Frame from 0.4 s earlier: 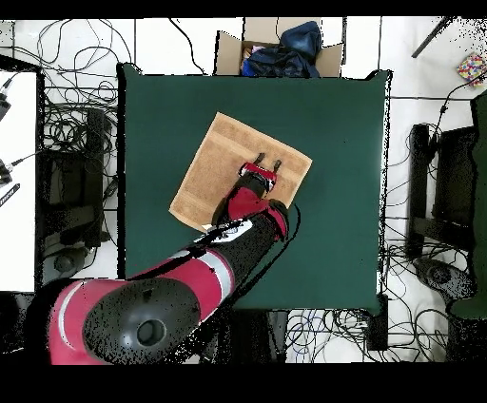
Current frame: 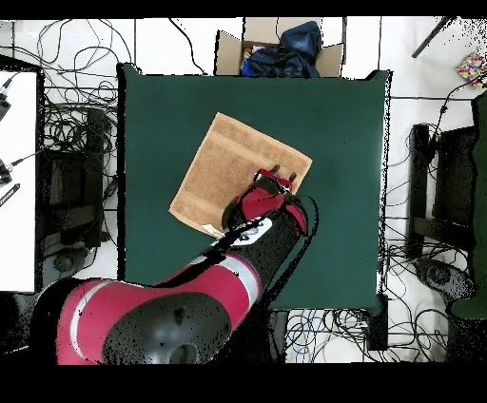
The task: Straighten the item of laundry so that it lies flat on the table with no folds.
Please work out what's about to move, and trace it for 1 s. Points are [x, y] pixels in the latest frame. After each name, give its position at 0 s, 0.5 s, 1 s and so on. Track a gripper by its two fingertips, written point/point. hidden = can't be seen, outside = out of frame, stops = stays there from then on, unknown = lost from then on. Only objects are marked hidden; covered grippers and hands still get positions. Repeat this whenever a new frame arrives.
gripper: [281, 167]/[292, 173] [293, 169]/[304, 176] [287, 174]/[297, 182]

